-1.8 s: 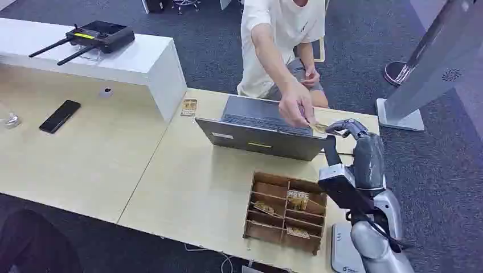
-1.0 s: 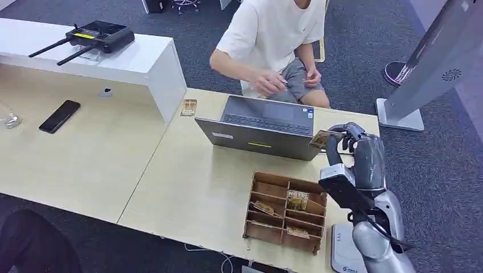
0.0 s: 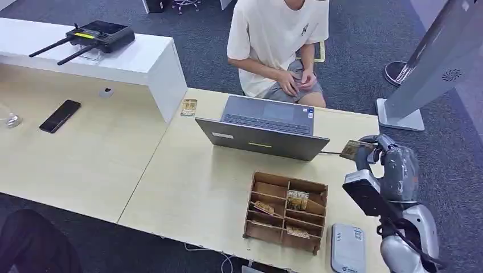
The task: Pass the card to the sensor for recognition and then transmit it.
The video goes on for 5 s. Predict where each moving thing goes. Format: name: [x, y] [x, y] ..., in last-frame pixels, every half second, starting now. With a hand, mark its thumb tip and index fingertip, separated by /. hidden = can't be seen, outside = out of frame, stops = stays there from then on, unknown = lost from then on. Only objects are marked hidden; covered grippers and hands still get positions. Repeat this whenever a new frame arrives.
gold printed card: [357, 151] [357, 164] [357, 185] [357, 204] [352, 214] [353, 223] [352, 233] [346, 241] [351, 241] stops
robot hand: [363, 149]/[359, 141] [361, 161]/[355, 152] [362, 182]/[356, 174] [362, 201]/[357, 193] [359, 210]/[352, 202] [358, 219]/[353, 210] [356, 229]/[352, 221] [350, 234]/[348, 228] [354, 233]/[351, 227] stops
human hand on the left: [299, 78]/[297, 92] [306, 72]/[309, 87] [309, 72]/[314, 84] [310, 74]/[317, 83] [306, 85]/[310, 92] [304, 98]/[304, 105] [320, 89]/[323, 100] [330, 62]/[333, 73] [311, 19]/[317, 21] [288, 16]/[293, 16] [263, 41]/[263, 43]
human hand on the right: [303, 78]/[300, 86] [315, 74]/[314, 81] [314, 72]/[318, 79] [315, 73]/[322, 80] [316, 86]/[324, 93] [315, 93]/[324, 99] [318, 80]/[328, 84] [312, 73]/[322, 79] [311, 90]/[320, 95] [309, 98]/[316, 103] [306, 99]/[312, 104]

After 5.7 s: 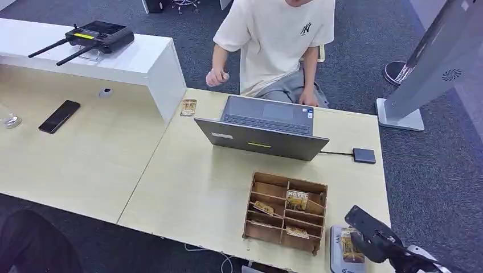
gold printed card: [352, 246] [352, 245] [352, 245] [350, 231] [349, 206] [345, 175] [346, 136] [330, 115] [293, 105] [256, 109] [230, 108]
robot hand: [355, 237]/[352, 231] [354, 236]/[351, 230] [354, 236]/[351, 230] [354, 224]/[350, 218] [354, 204]/[350, 196] [352, 174]/[348, 164] [354, 134]/[353, 126] [339, 113]/[338, 105] [304, 103]/[301, 90] [289, 117]/[281, 101] [297, 139]/[288, 130]
human hand on the left: [227, 76]/[220, 81] [227, 83]/[220, 88] [227, 89]/[219, 94] [227, 91]/[220, 97] [226, 90]/[220, 98] [257, 76]/[251, 87] [308, 87]/[297, 106] [321, 105]/[311, 122] [284, 105]/[282, 113] [251, 106]/[248, 114] [229, 108]/[223, 113]
human hand on the right: [301, 102]/[306, 106] [303, 101]/[310, 106] [306, 101]/[313, 106] [309, 100]/[317, 106] [310, 100]/[318, 106] [306, 101]/[312, 106] [310, 98]/[317, 103] [316, 88]/[324, 94] [310, 91]/[317, 97] [308, 98]/[316, 104] [309, 99]/[316, 105]

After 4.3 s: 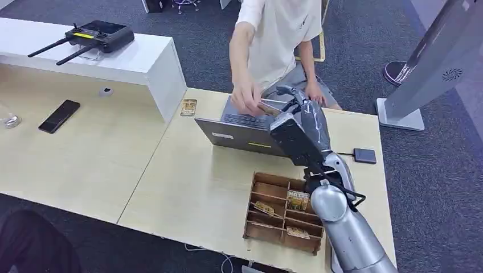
gold printed card: [267, 109] [240, 109] [214, 108] [202, 108] [202, 108] [204, 109] [202, 108] stops
robot hand: [285, 109]/[278, 90] [294, 131]/[285, 118] [302, 153]/[293, 147] [305, 180]/[295, 178] [302, 208]/[296, 205] [298, 222]/[296, 218] [296, 236]/[295, 221] [293, 241]/[292, 222] [289, 244]/[288, 224] [291, 241]/[290, 223] [294, 236]/[293, 221]
human hand on the left: [260, 105]/[257, 114] [238, 107]/[233, 113] [216, 109]/[209, 113] [206, 109]/[198, 111] [206, 108]/[198, 110] [208, 109]/[200, 112] [206, 107]/[198, 110] [205, 103]/[198, 106] [206, 108]/[199, 109] [206, 105]/[199, 105] [205, 101]/[198, 101]

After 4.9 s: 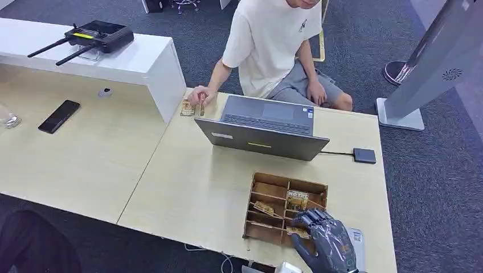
human hand on the left: [205, 101]/[198, 100] [205, 102]/[198, 102] [205, 104]/[197, 103] [208, 109]/[199, 111] [208, 103]/[201, 102] [209, 99]/[201, 100] [208, 100]/[201, 98] stops
human hand on the right: [310, 98]/[316, 104] [309, 99]/[315, 105] [307, 100]/[313, 105] [305, 101]/[311, 106] stops

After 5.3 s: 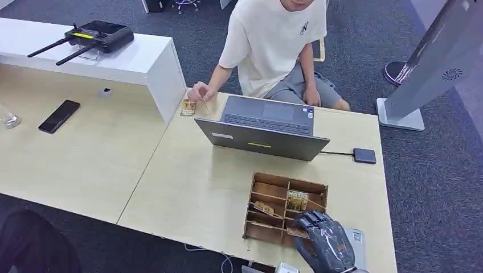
gold printed card: [205, 102] [211, 105] [207, 108] [205, 108] [206, 105] [206, 105] [206, 106] [205, 106] [204, 105] [204, 108] [204, 113]
gold hotel key card: [297, 234] [297, 234] [298, 234] [298, 234] [299, 229] [302, 211] [305, 190] [304, 164] [292, 121] [290, 80] [302, 71]
robot hand: [296, 240]/[294, 225] [297, 240]/[295, 225] [299, 239]/[298, 228] [300, 237]/[298, 228] [300, 233]/[298, 225] [305, 215]/[303, 208] [314, 193]/[313, 186] [314, 166]/[316, 159] [306, 124]/[309, 116] [301, 82]/[304, 73] [309, 76]/[310, 65]
human hand on the left: [207, 97]/[201, 94] [213, 99]/[206, 98] [210, 104]/[203, 105] [209, 105]/[202, 105] [209, 99]/[202, 99] [209, 100]/[202, 101] [210, 104]/[202, 106] [209, 103]/[201, 105] [208, 102]/[201, 104] [209, 103]/[199, 105] [229, 96]/[215, 94]

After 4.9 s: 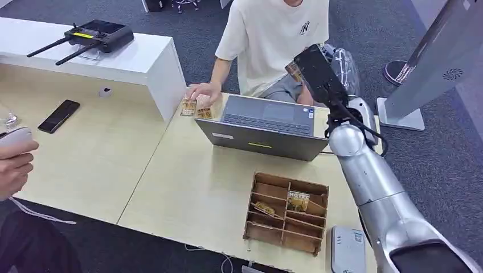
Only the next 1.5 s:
gold hotel key card: [302, 70] [300, 74] [278, 76] [260, 78]
white VR controller: [12, 151] [27, 157] [14, 159] [4, 161]
robot hand: [309, 75]/[309, 65] [309, 77]/[311, 66] [306, 81]/[311, 66] [304, 84]/[311, 66]
human hand on the left: [211, 101]/[194, 97] [302, 78]/[297, 82] [279, 75]/[274, 79] [261, 73]/[256, 77]
operator's human hand: [2, 135]/[37, 145] [17, 142]/[53, 152] [8, 145]/[41, 153] [0, 148]/[31, 155]

